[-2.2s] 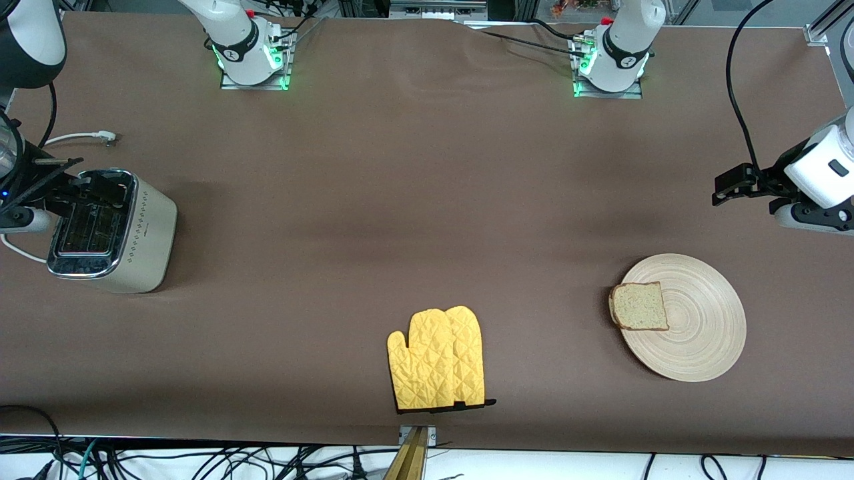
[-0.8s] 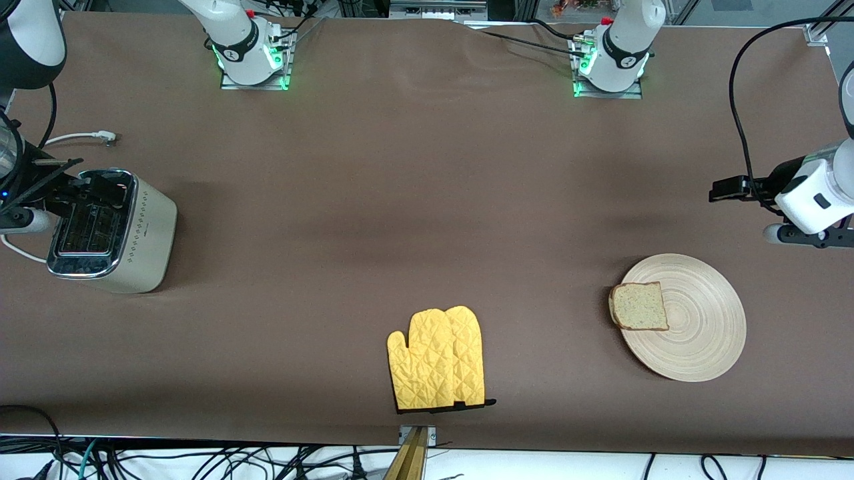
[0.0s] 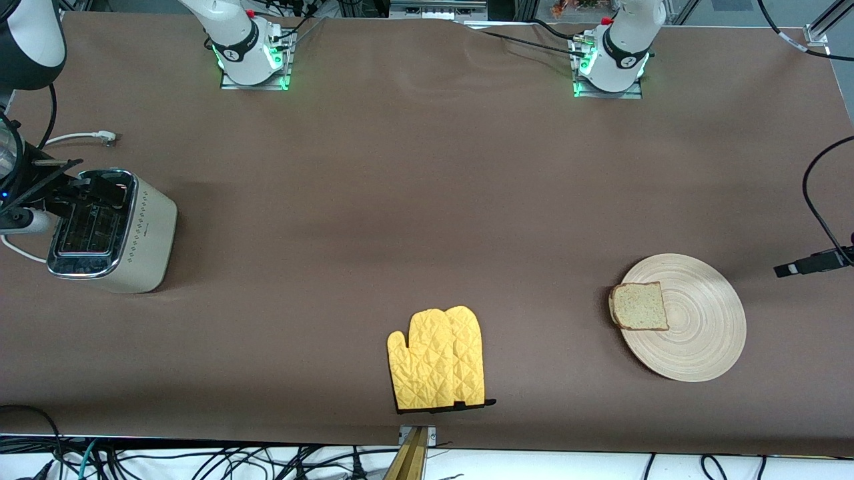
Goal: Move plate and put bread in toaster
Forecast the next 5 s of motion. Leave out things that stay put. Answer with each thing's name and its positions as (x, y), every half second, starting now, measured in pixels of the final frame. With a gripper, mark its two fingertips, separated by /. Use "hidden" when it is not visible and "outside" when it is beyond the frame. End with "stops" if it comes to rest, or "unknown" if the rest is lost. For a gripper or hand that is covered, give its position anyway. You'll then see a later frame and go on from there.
round wooden plate: (682, 317) (682, 317) (682, 317) (682, 317) (681, 318) (640, 313) (563, 297) (479, 265) (436, 255) stops
slice of bread: (639, 307) (639, 307) (639, 307) (639, 307) (637, 307) (598, 297) (526, 274) (446, 244) (404, 242) (401, 250) (402, 251)
robot's left gripper: (776, 272)/(793, 266) (790, 286)/(784, 280) (744, 290)/(736, 287) (718, 296)/(715, 295) (713, 297)/(712, 297) (696, 304)/(695, 304) (603, 291)/(603, 291) (517, 262)/(518, 262) (473, 246)/(474, 247) (474, 251)/(475, 251) (489, 258)/(498, 263)
robot's right gripper: (73, 214)/(124, 212) (73, 214)/(124, 213) (73, 215)/(124, 213) (73, 215)/(124, 213) (74, 215)/(125, 214) (74, 216)/(125, 214) (74, 216)/(124, 215) (69, 216)/(120, 215) (66, 220)/(114, 222) (80, 223)/(127, 224) (132, 225)/(169, 225)

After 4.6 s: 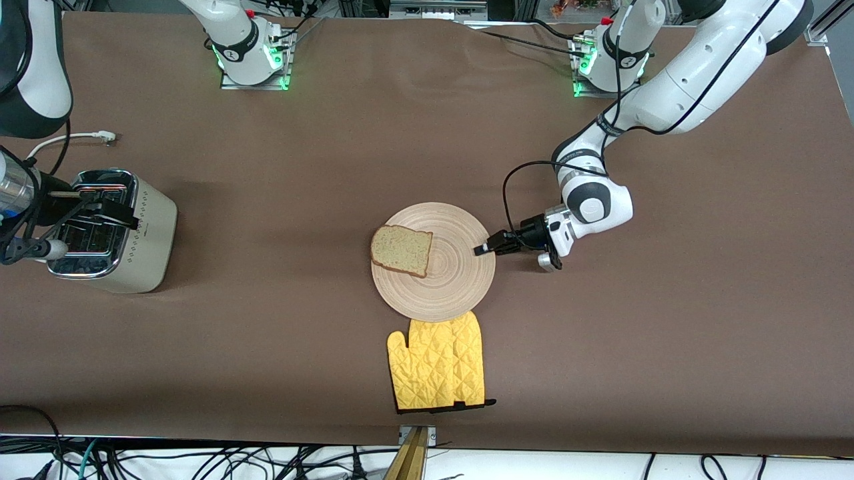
robot's left gripper: (476, 252)/(478, 253) (499, 261)/(510, 266) (550, 262)/(561, 272) (625, 246)/(641, 260) (705, 247)/(741, 261) (732, 224)/(779, 233) (728, 180)/(783, 191) (693, 174)/(745, 182) (709, 177)/(761, 183) stops
robot's right gripper: (90, 224)/(136, 225) (149, 226)/(181, 226) (213, 238)/(234, 242) (301, 250)/(324, 256) (344, 253)/(368, 259) (357, 252)/(382, 258) (367, 247)/(392, 252) (377, 246)/(393, 249) stops

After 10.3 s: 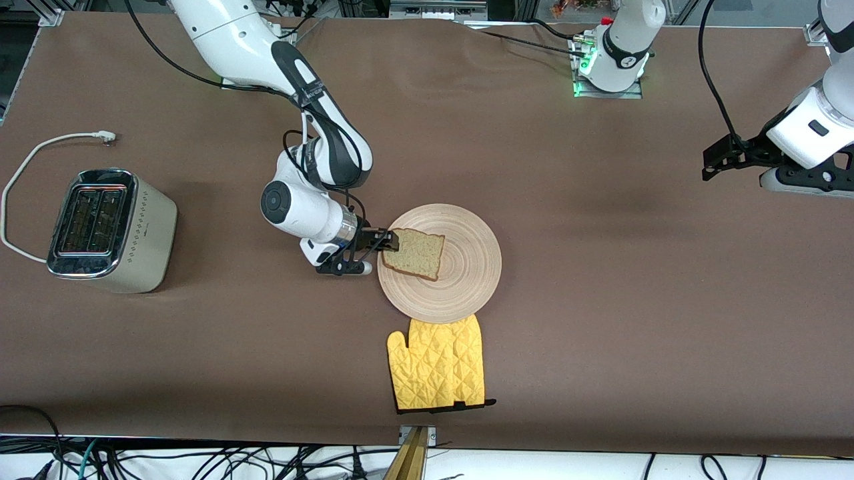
slice of bread: (414, 253) (415, 253) (418, 254) (421, 255) (415, 255) (399, 256) (384, 257) (299, 242) (181, 220) (90, 199) (60, 202)
robot's right gripper: (380, 248)/(397, 248) (381, 249)/(398, 248) (384, 249)/(400, 248) (390, 249)/(395, 249) (391, 249)/(393, 249) (394, 252)/(395, 252) (377, 254)/(378, 254) (282, 239)/(283, 238) (151, 216)/(152, 216) (46, 190)/(47, 190) (20, 195)/(22, 195)

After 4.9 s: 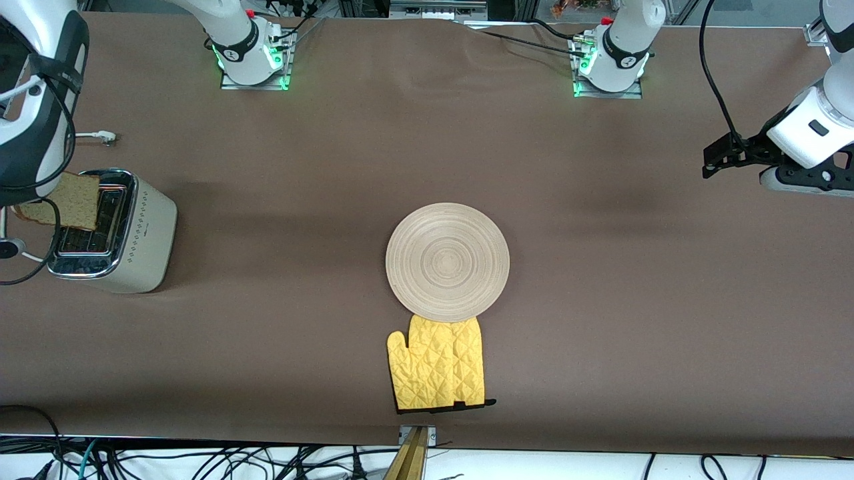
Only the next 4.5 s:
slice of bread: (59, 201) (71, 209) (78, 216) (80, 224) (86, 225) (89, 224) stops
robot's right gripper: (19, 194)/(21, 194) (32, 207)/(33, 207) (41, 214)/(43, 214) (59, 229)/(60, 229) (62, 233)/(89, 231) (37, 222)/(91, 219) (85, 231)/(135, 223) (87, 243)/(139, 231) (56, 231)/(112, 221) (77, 216)/(130, 212)

